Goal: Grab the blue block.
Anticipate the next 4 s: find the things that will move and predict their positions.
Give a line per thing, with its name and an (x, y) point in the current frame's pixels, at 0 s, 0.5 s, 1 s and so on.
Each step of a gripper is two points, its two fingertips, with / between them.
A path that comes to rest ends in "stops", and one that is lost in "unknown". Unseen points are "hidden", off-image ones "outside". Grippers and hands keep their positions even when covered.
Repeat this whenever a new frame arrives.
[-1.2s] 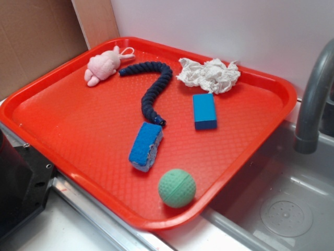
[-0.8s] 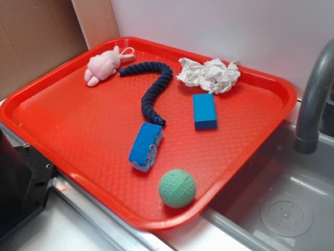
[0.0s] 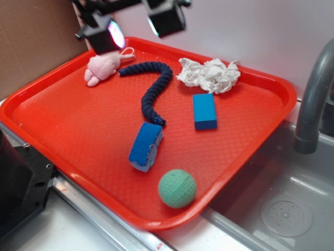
blue rectangular block: (205, 111) (208, 111) (223, 109) (200, 100) (152, 85) (79, 33) hidden hidden (34, 0)
robot's right gripper: (125, 51)/(173, 35) (164, 82)/(209, 76) (197, 111)/(240, 113) (223, 114)/(255, 116) (147, 87)/(173, 93) (57, 27)/(82, 31) outside outside (47, 6)/(72, 10)

